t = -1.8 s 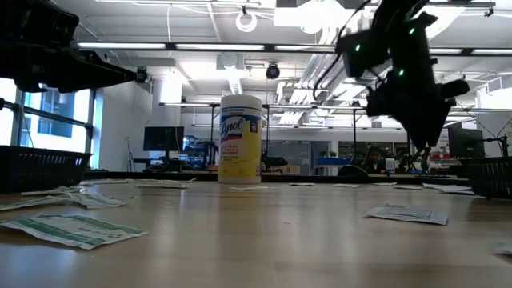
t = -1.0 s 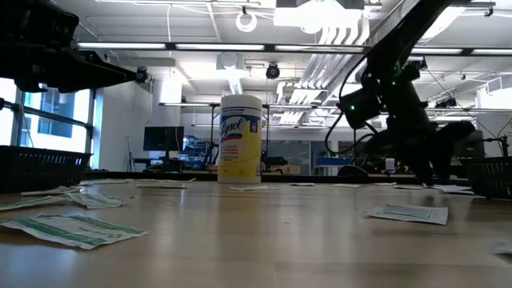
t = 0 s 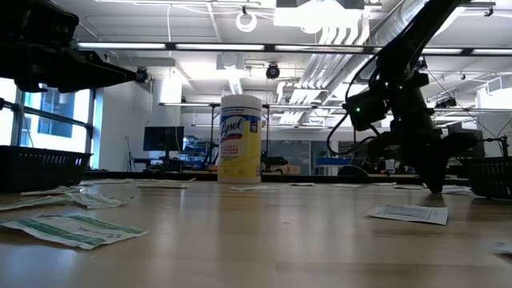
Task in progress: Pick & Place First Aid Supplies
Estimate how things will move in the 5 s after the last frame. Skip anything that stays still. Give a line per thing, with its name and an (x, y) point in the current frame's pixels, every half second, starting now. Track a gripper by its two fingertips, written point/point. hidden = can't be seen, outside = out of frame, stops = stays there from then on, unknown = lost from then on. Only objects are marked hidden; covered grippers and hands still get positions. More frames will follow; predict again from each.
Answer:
small white packet: (454, 190) (442, 160) (483, 135) hidden hidden hidden hidden hidden hidden hidden hidden
square white printed packet: (409, 214) (409, 214) (409, 214) (409, 214) (409, 214) (409, 214) (409, 214) (405, 214) (395, 215) (396, 214) (386, 211)
robot's right gripper: (443, 195)/(443, 195) (424, 153)/(424, 153) (483, 110)/(483, 110) outside outside (407, 105)/(410, 114) (429, 189)/(435, 201) (440, 194)/(445, 208) (431, 226)/(437, 234) (428, 232)/(428, 233) (427, 144)/(427, 144)

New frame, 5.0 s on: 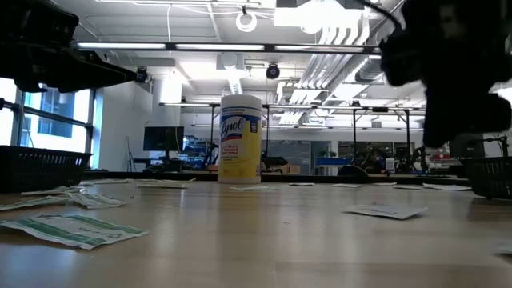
square white printed packet: (386, 211) (386, 211) (386, 211) (385, 210) (379, 208) (397, 173) (455, 155) (507, 146) hidden hidden hidden
robot's right gripper: (427, 144)/(427, 144) (402, 107)/(402, 108) (378, 190)/(372, 191) (372, 200)/(365, 198) (371, 217)/(368, 214) (375, 166)/(375, 166) (461, 117)/(461, 117) (500, 136)/(500, 136) outside (379, 97)/(379, 102) (417, 113)/(400, 127)

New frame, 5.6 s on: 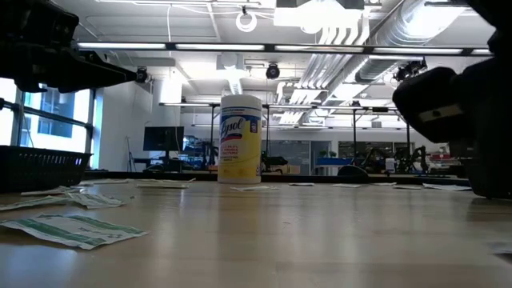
large white printed packet: (507, 249) (504, 251) (493, 247) (446, 224) (446, 224) (446, 224) (446, 223) (446, 222) hidden hidden hidden
robot's right gripper: outside/(501, 186) outside/(473, 260) (452, 275)/(449, 274) (402, 181)/(401, 181) (473, 209)/(443, 204) outside/(485, 191) outside/(475, 206) (480, 225)/(449, 216) (463, 248)/(462, 248) (490, 131)/(489, 131) outside

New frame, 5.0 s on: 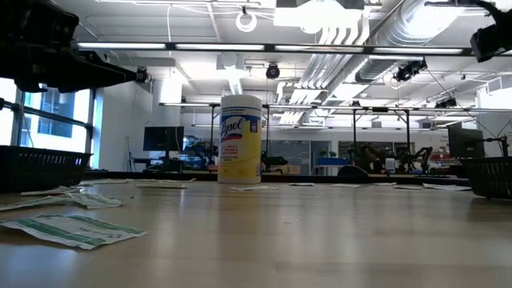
robot's right gripper: outside outside outside outside outside outside outside outside (488, 221)/(463, 213) (483, 228)/(462, 223) (464, 229)/(462, 228)

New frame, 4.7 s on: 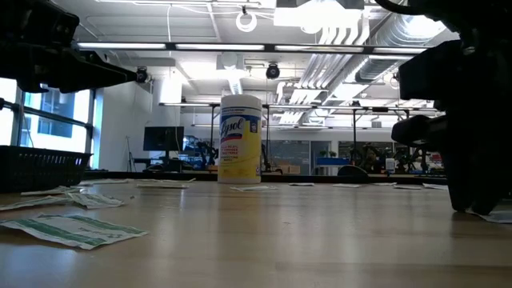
white first aid packet: (496, 213) (487, 202) hidden hidden hidden hidden hidden hidden hidden hidden hidden
robot's right gripper: (481, 235)/(466, 231) (452, 198)/(451, 198) (496, 134)/(496, 134) outside (501, 120)/(497, 120) outside outside outside outside outside outside

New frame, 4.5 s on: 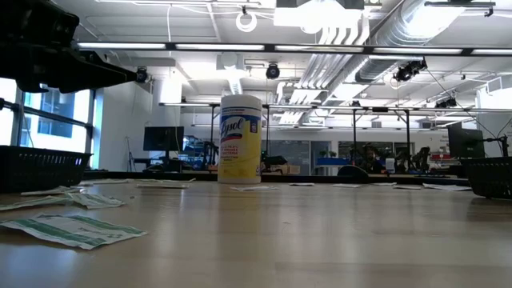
robot's right gripper: outside outside outside (505, 81)/(505, 81) outside outside/(510, 185) outside outside outside (481, 141)/(481, 141) (484, 100)/(484, 100)

